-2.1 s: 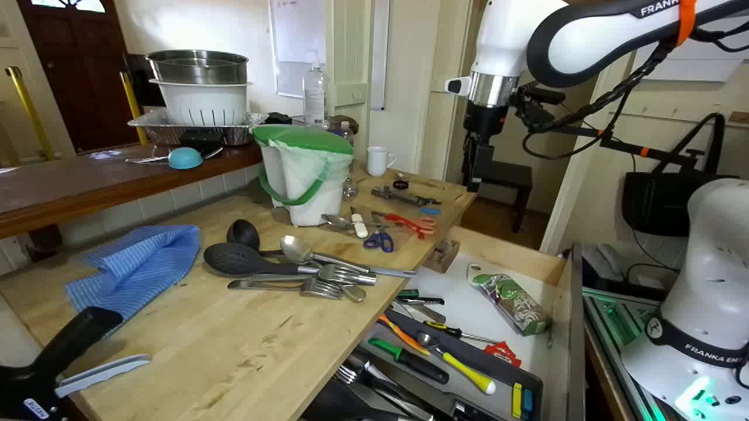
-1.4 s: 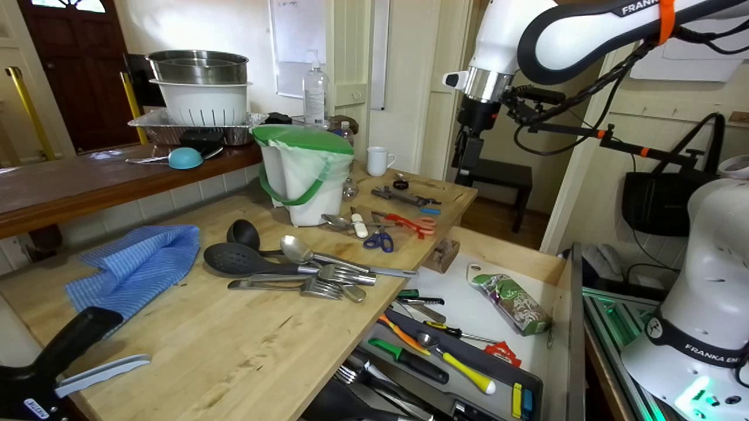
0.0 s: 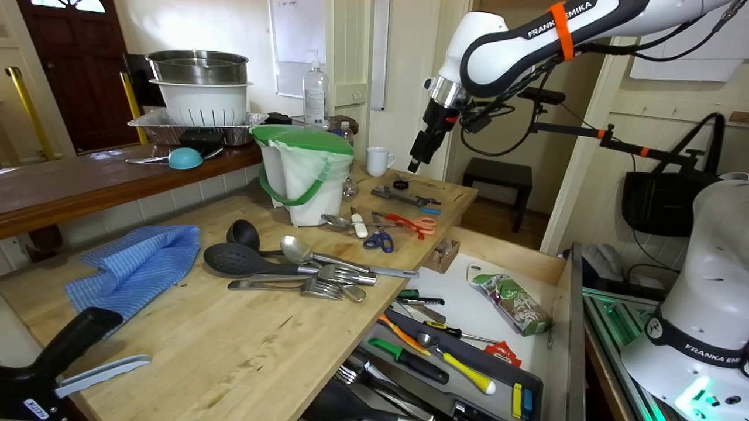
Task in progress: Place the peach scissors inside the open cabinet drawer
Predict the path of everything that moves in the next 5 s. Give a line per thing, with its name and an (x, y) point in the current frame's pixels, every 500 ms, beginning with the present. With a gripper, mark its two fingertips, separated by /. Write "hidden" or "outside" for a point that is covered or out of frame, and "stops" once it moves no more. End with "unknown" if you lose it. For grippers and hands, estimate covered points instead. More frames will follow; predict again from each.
gripper: (425, 163)/(413, 171) (425, 175)/(412, 184) (425, 186)/(410, 195) (416, 198)/(402, 206) (412, 208)/(398, 217) (411, 209)/(397, 219) (412, 210)/(397, 220) (422, 207)/(406, 219) (426, 206)/(412, 215) (421, 209)/(409, 216) (416, 210)/(410, 213)

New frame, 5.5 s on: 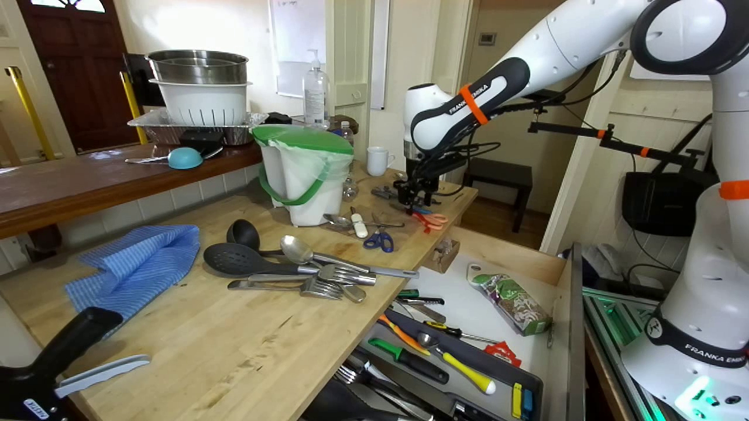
gripper: (428, 205)/(412, 213) (435, 203)/(415, 214) (425, 206)/(407, 214) (418, 210)/(404, 217) (421, 208)/(408, 214) (420, 213)/(408, 219) (424, 210)/(411, 215) (422, 211)/(408, 219) (422, 210)/(405, 219) (417, 212)/(406, 218) (412, 213)/(408, 215)

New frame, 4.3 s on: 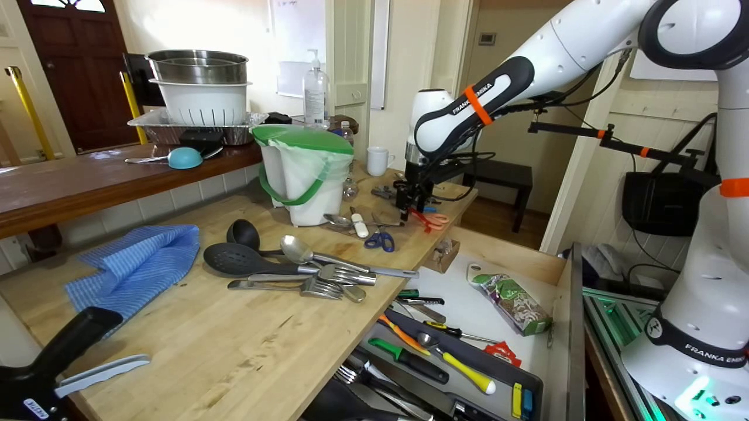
blue scissors: (379, 237) (384, 236) (388, 235) (393, 235) stops
white-handled knife: (359, 223) (362, 223) (365, 222) (373, 220) stops
gripper: (420, 211)/(406, 219) (413, 213)/(408, 216) (414, 212)/(410, 215) (419, 198)/(415, 201) (422, 199)/(419, 201) (425, 203)/(423, 204) (442, 204)/(432, 212) (440, 199)/(424, 210) (440, 210)/(422, 221) (440, 209)/(420, 220) (447, 207)/(426, 216)

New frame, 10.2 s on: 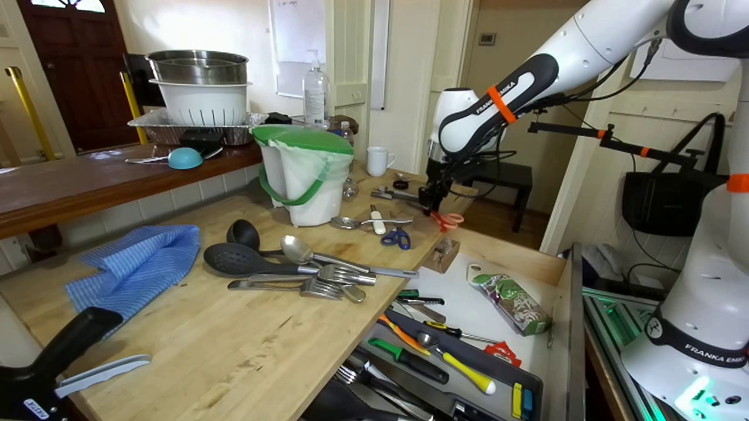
peach scissors: (441, 218) (440, 216) (456, 217) (472, 218) (484, 228) (489, 246) (497, 254) (499, 261) (499, 268) (499, 274) (489, 277)
gripper: (435, 210)/(428, 215) (431, 210)/(427, 213) (432, 214)/(428, 217) (454, 213)/(454, 216) (466, 229)/(469, 233) (467, 247)/(472, 252) (478, 256)/(484, 260) (482, 261)/(485, 266) (486, 270)/(486, 275) (486, 271)/(485, 276) (475, 271)/(474, 276)

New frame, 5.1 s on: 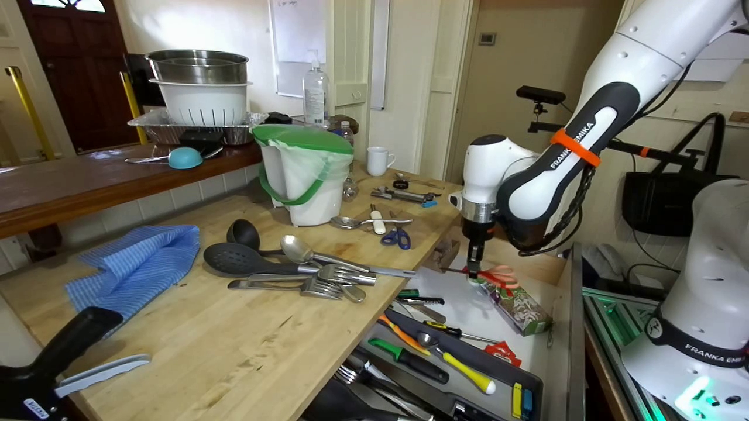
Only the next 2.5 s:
peach scissors: (488, 277) (485, 283) (481, 290) (476, 299) (472, 305) (472, 307)
gripper: (474, 272)/(473, 277) (472, 275)/(470, 279) (473, 280)/(469, 283) (467, 288)/(463, 291) (462, 294)/(457, 297) (473, 291)/(458, 303)

